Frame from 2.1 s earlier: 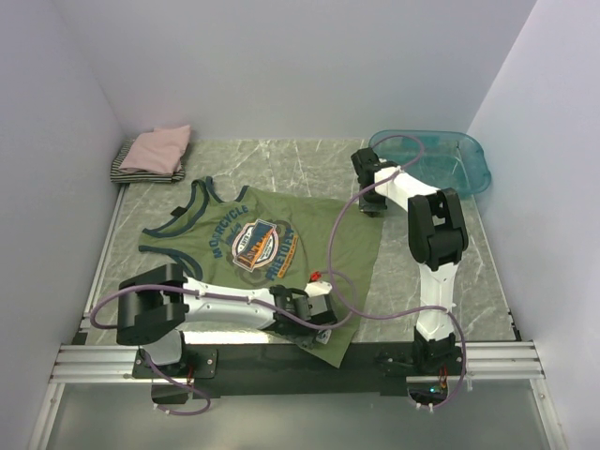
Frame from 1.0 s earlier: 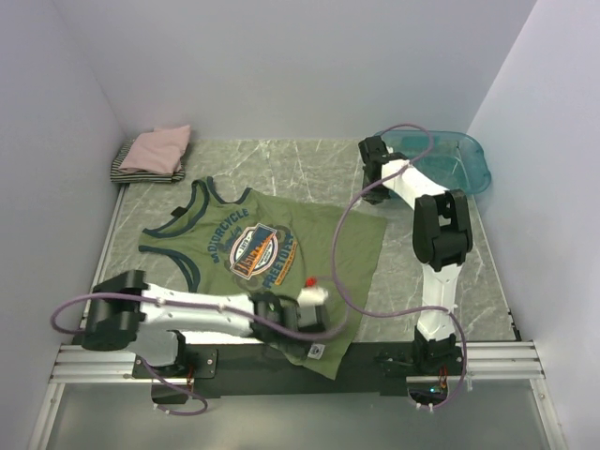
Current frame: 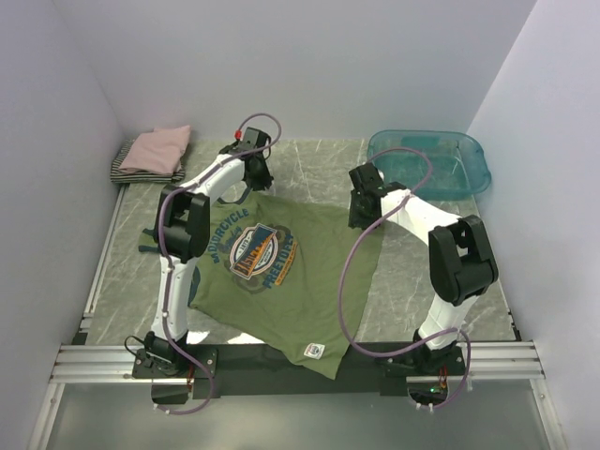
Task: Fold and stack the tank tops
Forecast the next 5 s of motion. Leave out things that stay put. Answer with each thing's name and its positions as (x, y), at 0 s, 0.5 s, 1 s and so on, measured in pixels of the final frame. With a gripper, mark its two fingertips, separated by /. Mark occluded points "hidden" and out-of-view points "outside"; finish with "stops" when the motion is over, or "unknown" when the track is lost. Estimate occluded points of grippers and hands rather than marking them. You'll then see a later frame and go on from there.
robot's left gripper: (265, 189)/(267, 188) (261, 193)/(261, 193) (229, 176)/(230, 176) (210, 145)/(222, 135) (156, 247)/(170, 226) (167, 296)/(182, 273) (183, 305)/(194, 287) (188, 307)/(199, 289) (193, 311)/(196, 305) (193, 301)/(193, 301) (182, 294)/(182, 294)
robot's right gripper: (354, 226)/(361, 227) (348, 226)/(355, 226) (320, 188)/(329, 189) (325, 174)/(339, 176) (341, 228)/(362, 231) (343, 337)/(357, 337) (341, 356)/(356, 357) (340, 352)/(351, 354) (340, 353)/(349, 354) (345, 353)/(345, 353) (334, 357)/(334, 357)

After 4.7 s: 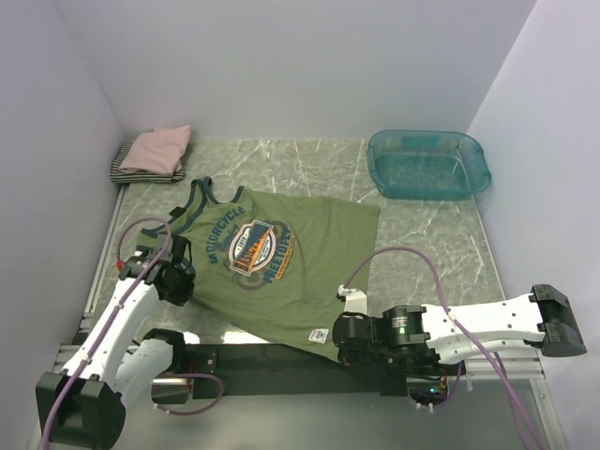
olive green printed tank top: (270, 259) (271, 254) (272, 249) (275, 247) (275, 247) (275, 247) (275, 247) (275, 247) (275, 247) (275, 249) (278, 251)
robot's left gripper: (189, 295)/(189, 295) (183, 278)/(183, 278) (208, 238)/(208, 238) (223, 226)/(224, 226) (218, 212)/(231, 196) (217, 222)/(227, 211) (219, 238)/(230, 228) (215, 232)/(228, 219) (201, 242)/(212, 227) (189, 236)/(199, 221) (175, 235)/(184, 219)
robot's right gripper: (339, 357)/(339, 357) (343, 340)/(343, 340) (355, 301)/(355, 301) (359, 288)/(359, 288) (352, 278)/(372, 282) (357, 294)/(359, 294) (357, 275)/(370, 279) (346, 275)/(360, 278) (340, 313)/(359, 317) (350, 313)/(350, 313) (371, 322)/(371, 322)

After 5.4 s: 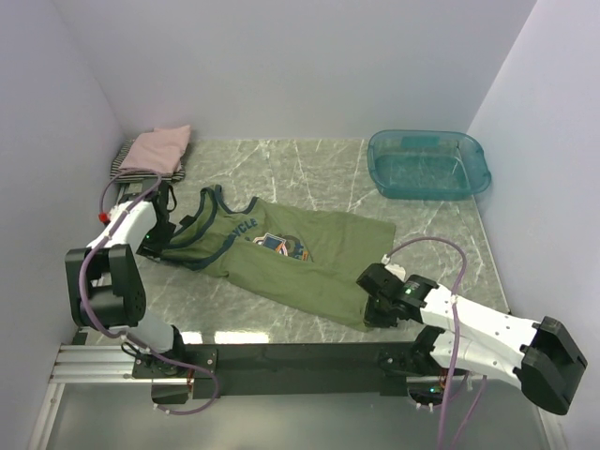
olive green printed tank top: (283, 255) (283, 255) (263, 259) (255, 266) (250, 271) (250, 271) (250, 271) (250, 271) (250, 271) (251, 268) (251, 265)
robot's left gripper: (157, 262)/(165, 244) (160, 265)/(165, 251) (131, 269)/(131, 269) (114, 293)/(115, 285) (139, 222)/(148, 208) (170, 217)/(181, 207) (174, 216)/(180, 209) (178, 216)/(178, 216) (177, 215)/(177, 215) (161, 217)/(161, 217) (154, 211)/(155, 208)
robot's right gripper: (367, 323)/(367, 323) (366, 315)/(366, 315) (362, 316)/(362, 316) (350, 319)/(364, 322) (354, 249)/(370, 255) (365, 224)/(378, 230) (360, 217)/(372, 224) (353, 211)/(363, 215) (362, 219)/(362, 219) (368, 217)/(368, 217) (368, 216)/(368, 216)

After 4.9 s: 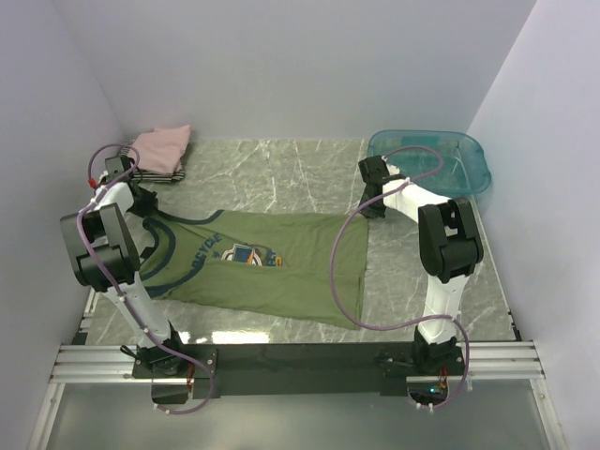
robot's left gripper: (154, 211)/(155, 209) (166, 197)/(176, 184) (215, 207)/(228, 199) (222, 215)/(233, 208) (231, 209)/(231, 209) (224, 196)/(224, 196) (225, 197)/(225, 197) (209, 205)/(209, 205) (208, 216)/(208, 216) (216, 194)/(217, 193) (203, 177)/(210, 168)
robot's right gripper: (368, 216)/(368, 216) (367, 214)/(367, 214) (367, 214)/(367, 214) (366, 214)/(366, 214) (367, 214)/(367, 214) (370, 215)/(370, 215) (371, 212)/(371, 212) (364, 231)/(364, 231) (363, 242)/(363, 242) (360, 223)/(360, 223) (363, 218)/(363, 218)

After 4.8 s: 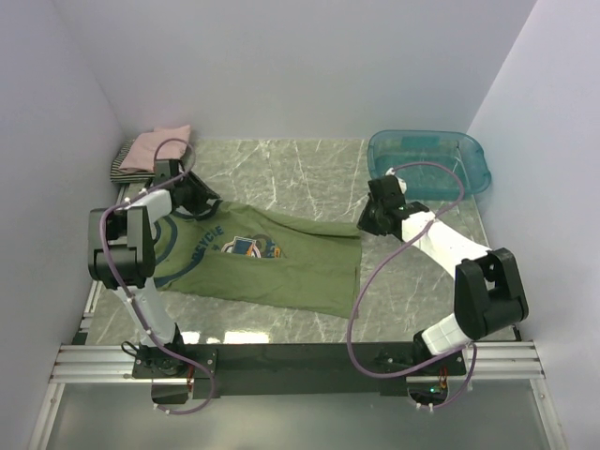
robot's left gripper: (211, 205)/(218, 196) (206, 174)/(213, 167) (232, 200)/(241, 194) (226, 194)/(235, 187) (230, 205)/(238, 199) (231, 206)/(234, 204) (233, 201)/(233, 201) (229, 201)/(236, 195) (223, 195)/(228, 190) (225, 203)/(230, 198) (221, 201)/(229, 195)
robot's right gripper: (361, 226)/(361, 226) (366, 216)/(366, 216) (370, 214)/(370, 214) (371, 214)/(371, 214) (371, 214)/(371, 214) (371, 214)/(371, 214) (371, 213)/(371, 213) (372, 206)/(372, 206) stops

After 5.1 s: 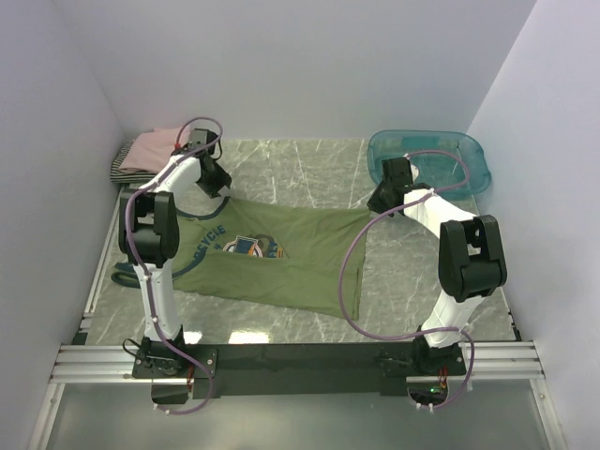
olive green printed tank top: (252, 255) (252, 255) (252, 255) (253, 254) (252, 255) (250, 260) (248, 263) stops
robot's left gripper: (221, 195)/(228, 189) (229, 196)/(236, 190) (227, 202)/(233, 197) (228, 200)/(231, 198) (230, 202)/(230, 202) (221, 211)/(221, 211) (211, 230)/(211, 230) (205, 220)/(205, 220) (206, 224)/(206, 224) (207, 239)/(207, 239) (206, 238)/(206, 238)
robot's right gripper: (372, 207)/(372, 207) (372, 207)/(372, 207) (372, 208)/(372, 208) (371, 209)/(371, 209) (368, 212)/(368, 212) (365, 234)/(365, 234) (365, 255)/(365, 255) (367, 248)/(367, 248) (367, 249)/(367, 249) (367, 268)/(367, 268) (367, 262)/(367, 262)

